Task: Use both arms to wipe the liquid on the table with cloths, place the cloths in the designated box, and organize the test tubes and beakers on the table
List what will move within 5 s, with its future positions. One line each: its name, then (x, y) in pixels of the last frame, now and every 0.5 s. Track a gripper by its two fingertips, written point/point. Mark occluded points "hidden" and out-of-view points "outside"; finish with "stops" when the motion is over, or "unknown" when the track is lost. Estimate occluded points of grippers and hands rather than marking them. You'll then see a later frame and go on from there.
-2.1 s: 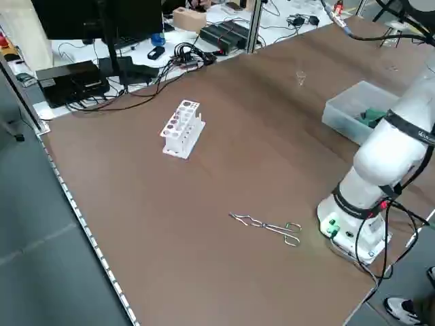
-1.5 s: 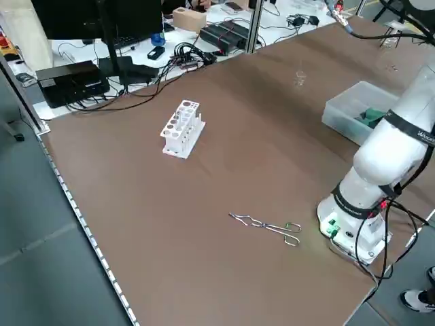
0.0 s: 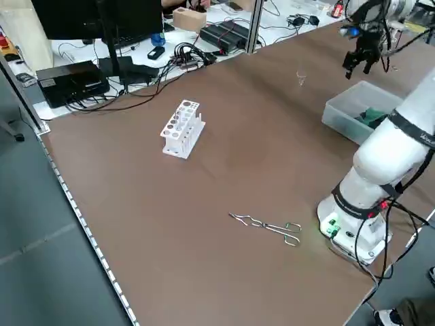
green and grey cloth: (361, 124) (361, 124) (361, 124) (361, 124) (354, 113) (337, 98) (306, 74) (289, 82) (281, 110) (272, 139) (252, 159)
robot's left gripper: (365, 72)/(348, 77) (366, 97)/(349, 99) (365, 114)/(347, 116) (359, 125)/(345, 126) (352, 124)/(349, 124) (349, 89)/(348, 89) (314, 53)/(313, 53) (284, 89)/(283, 89) (282, 125)/(281, 126) (281, 144)/(280, 144) (256, 165)/(255, 165)
robot's right gripper: (374, 11)/(365, 15) (371, 15)/(361, 19) (370, 18)/(361, 22) (370, 18)/(361, 22) (370, 18)/(361, 22) (370, 18)/(361, 22) (371, 19)/(361, 23) (374, 28)/(364, 33) (370, 70)/(360, 74) (372, 95)/(360, 101) (373, 105)/(361, 112)

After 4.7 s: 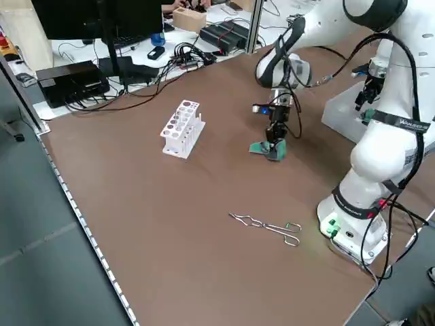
green and grey cloth: (269, 150) (240, 165) (246, 150) (259, 128) (260, 119) (242, 130) (239, 159) (246, 161) (271, 124) (299, 102) (333, 104)
green and grey cloth: (375, 118) (375, 118) (375, 118) (375, 118) (374, 100) (371, 55) (378, 52) (384, 53) (389, 59) (391, 62) hidden
robot's left gripper: (275, 153)/(274, 153) (245, 170)/(244, 170) (240, 160)/(239, 160) (259, 131)/(258, 131) (273, 116)/(272, 117) (248, 132)/(247, 132) (239, 168)/(238, 168) (249, 170)/(248, 171) (279, 121)/(279, 121) (308, 85)/(308, 85) (358, 84)/(358, 84)
robot's right gripper: (371, 102)/(359, 108) (375, 107)/(363, 114) (378, 111)/(367, 118) (373, 115)/(370, 117) (369, 101)/(367, 102) (372, 49)/(371, 50) (376, 38)/(375, 39) (379, 53)/(378, 53) (384, 66)/(384, 67) (397, 63)/(397, 64) (400, 63)/(400, 64)

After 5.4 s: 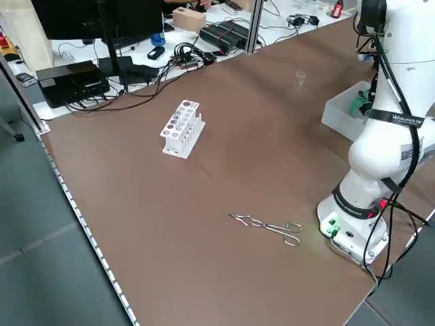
green and grey cloth: (361, 105) (356, 119) (353, 124) stops
green and grey cloth: hidden hidden hidden hidden (367, 73) (364, 86) (362, 98) (359, 108) stops
robot's left gripper: (373, 100)/(372, 100) (359, 91)/(355, 94) (337, 60)/(330, 62) (314, 44)/(305, 52) (306, 40)/(298, 52) (305, 51)/(297, 64) (302, 55)/(296, 67) (300, 59)/(298, 64) stops
robot's right gripper: (385, 67)/(385, 67) (376, 72)/(376, 72) (397, 66)/(397, 65) (381, 68)/(381, 68) (369, 63)/(369, 63) (375, 53)/(375, 53) (371, 72)/(370, 72) (366, 91)/(361, 91) (366, 53)/(356, 51) (354, 35)/(349, 32) (338, 37)/(339, 36)

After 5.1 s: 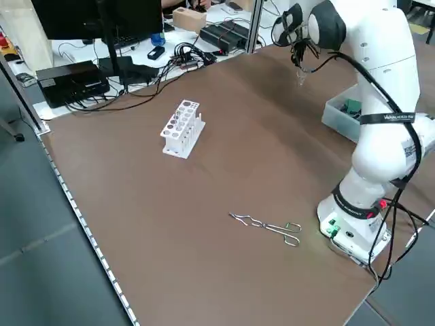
clear glass test tube: (300, 71) (299, 71) (294, 65) (288, 55) (261, 60) (220, 75) (188, 89) (185, 100) (183, 107) (183, 109) (181, 114)
small clear beaker: (300, 78) (300, 78) (300, 78) (300, 78) (300, 78) (300, 78) (300, 78) (300, 78) (300, 77) (299, 75) (301, 68)
robot's left gripper: (301, 59)/(298, 65) (301, 59)/(299, 63) (303, 51)/(301, 54) (306, 34)/(305, 37) (265, 40)/(264, 43) (220, 51)/(220, 53) (188, 71)/(188, 74) (184, 79)/(184, 83) (185, 84)/(185, 87) (185, 87)/(184, 90) (186, 85)/(185, 93)
robot's right gripper: (336, 37)/(338, 37) (323, 45)/(331, 46) (318, 45)/(329, 47) (319, 53)/(333, 55) (306, 70)/(320, 76) (301, 71)/(314, 77) (298, 75)/(310, 82) (296, 77)/(307, 83) (297, 79)/(302, 82) (296, 76)/(301, 79) (296, 72)/(300, 75)

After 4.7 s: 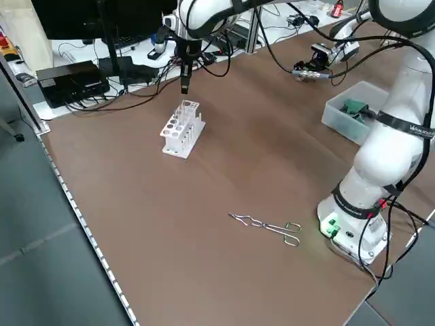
clear glass test tube: (183, 110) (180, 116) (178, 122) stops
small clear beaker: (299, 74) (302, 63) (307, 52) (319, 38) (335, 29) hidden hidden hidden hidden hidden hidden
robot's left gripper: (185, 88)/(185, 91) (186, 83)/(185, 93) (191, 59)/(186, 73) (218, 30)/(206, 40) (230, 25)/(215, 33) (244, 4)/(226, 9) (253, 1)/(233, 6) stops
robot's right gripper: (295, 73)/(300, 76) (297, 69)/(301, 72) (303, 53)/(308, 56) (316, 40)/(321, 43) (333, 31)/(339, 34) (351, 22)/(357, 24) (374, 17)/(380, 18) (396, 14)/(403, 14) (398, 13)/(404, 14) (396, 12)/(402, 15) (394, 15)/(400, 18)

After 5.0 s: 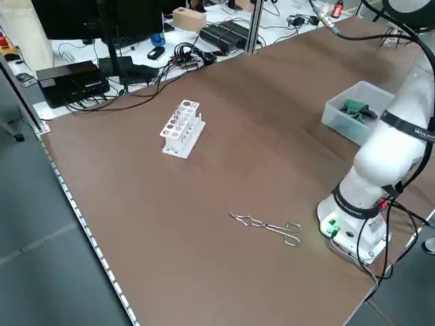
robot's right gripper: (394, 15)/(400, 18) (396, 14)/(402, 17) (401, 11)/(410, 16) outside outside outside outside outside outside outside outside

